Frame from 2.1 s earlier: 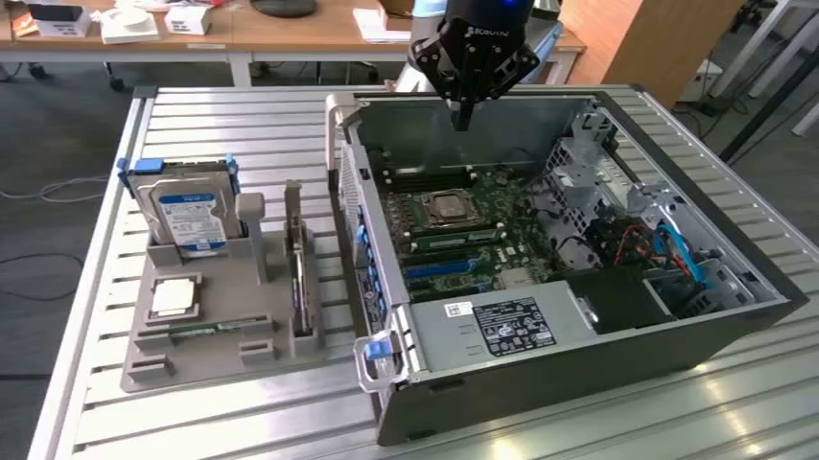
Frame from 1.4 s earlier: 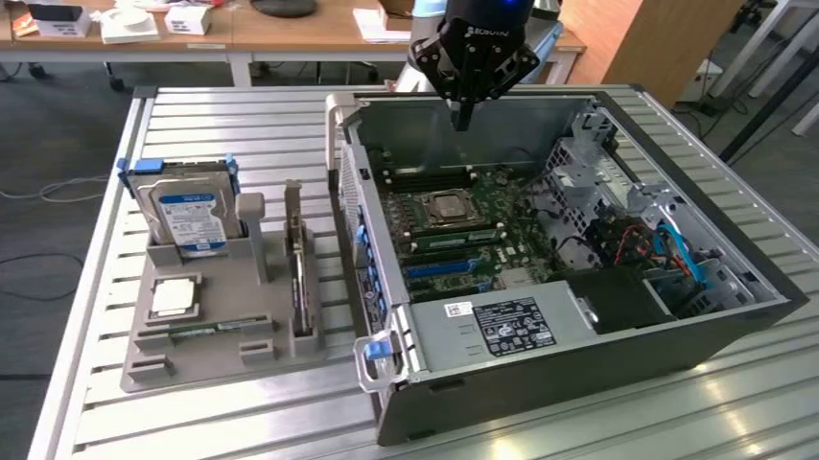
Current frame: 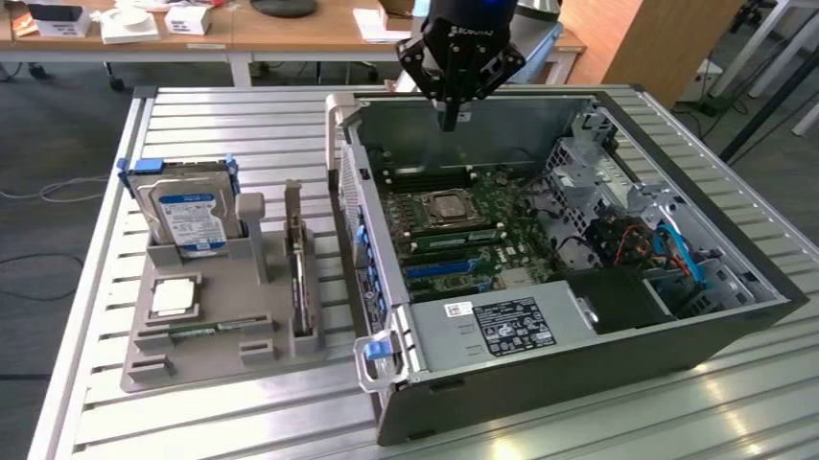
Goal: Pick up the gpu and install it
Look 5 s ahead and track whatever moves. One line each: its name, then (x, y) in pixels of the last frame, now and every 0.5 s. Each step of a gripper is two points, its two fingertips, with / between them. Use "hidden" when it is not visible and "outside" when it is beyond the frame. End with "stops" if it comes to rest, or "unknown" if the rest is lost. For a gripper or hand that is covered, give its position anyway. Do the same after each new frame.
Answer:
gripper: (446, 126)/(446, 126) (437, 127)/(436, 127) (426, 128)/(426, 128) (414, 128)/(414, 128) (400, 129)/(399, 129) (385, 130)/(385, 130) (370, 130)/(370, 130) (355, 131)/(354, 131) (339, 132)/(339, 132) (325, 133)/(324, 133) (312, 134)/(312, 134)

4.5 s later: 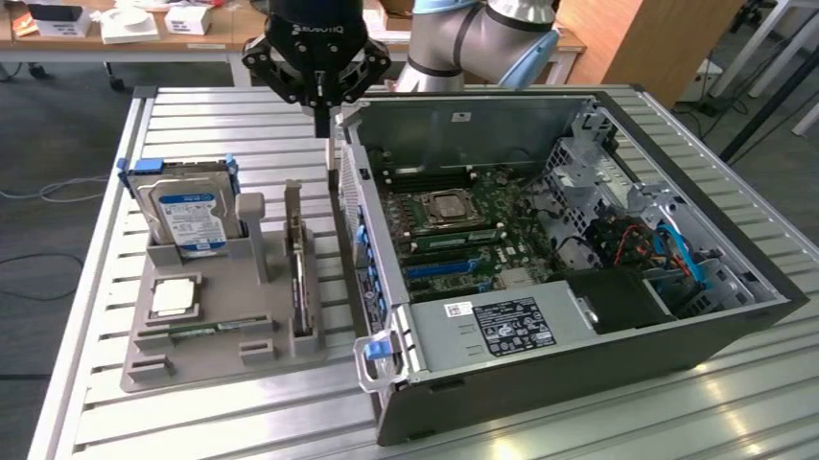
gripper: (325, 133)/(324, 133) (312, 134)/(312, 134) (303, 134)/(303, 134) (301, 135)/(300, 135) (301, 135)/(300, 135) (301, 140)/(301, 140) (300, 147)/(300, 147) (299, 153)/(299, 153) (297, 158)/(297, 158) (296, 163)/(295, 163) (294, 168)/(293, 168)

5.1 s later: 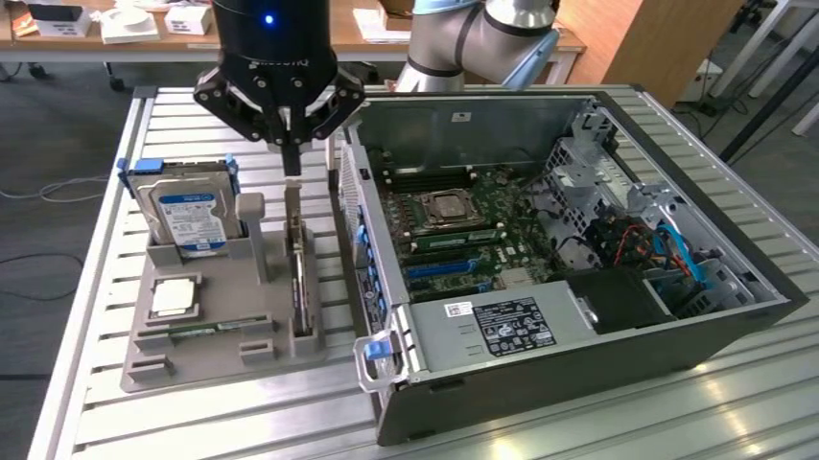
gripper: (294, 169)/(293, 169) (292, 173)/(291, 173) (292, 174)/(291, 175) (292, 175)/(291, 175) (292, 175)/(291, 175) (302, 174)/(281, 175) (309, 174)/(273, 175) (309, 175)/(273, 176) (310, 182)/(274, 183) (310, 188)/(275, 190) (310, 195)/(276, 197)

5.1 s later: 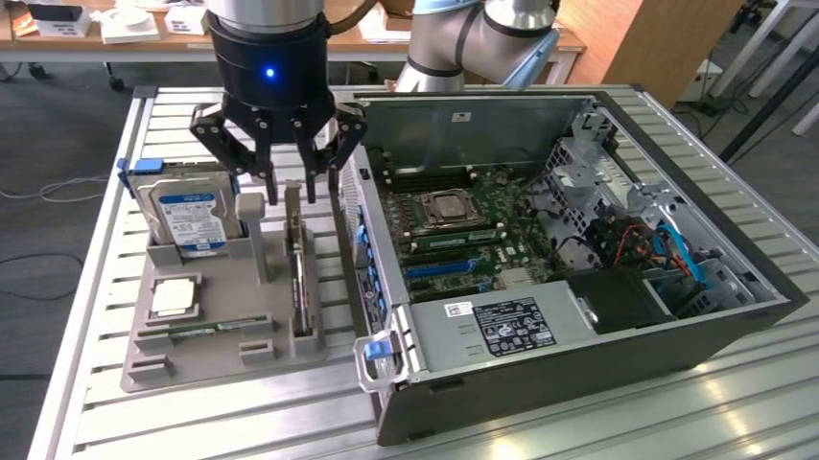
gripper: (310, 197)/(276, 198) (310, 203)/(276, 205) (310, 209)/(277, 211) (310, 215)/(277, 217) (309, 220)/(277, 222) (309, 225)/(277, 227) (308, 231)/(277, 233) (308, 238)/(277, 240) (308, 243)/(277, 246) (308, 249)/(278, 251) (308, 254)/(278, 256)

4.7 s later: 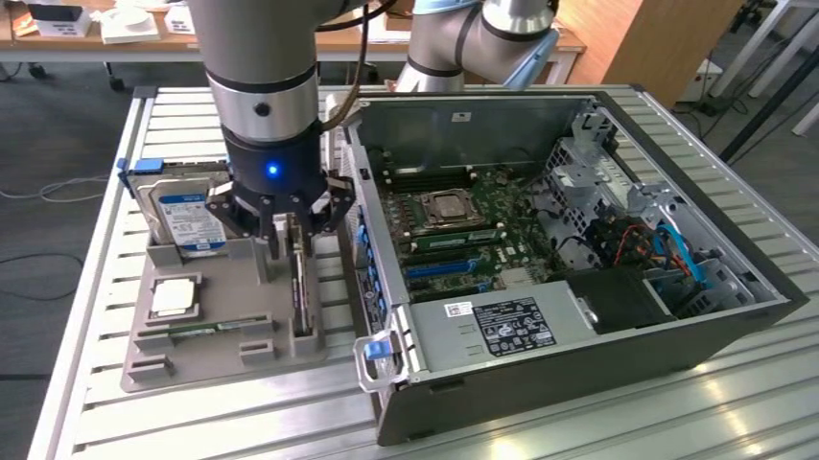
gripper: (308, 251)/(278, 253) (308, 256)/(279, 258) (309, 260)/(279, 262) (309, 260)/(280, 262) (311, 261)/(281, 264) (311, 265)/(282, 267) (311, 266)/(282, 268) (311, 270)/(282, 272) stops

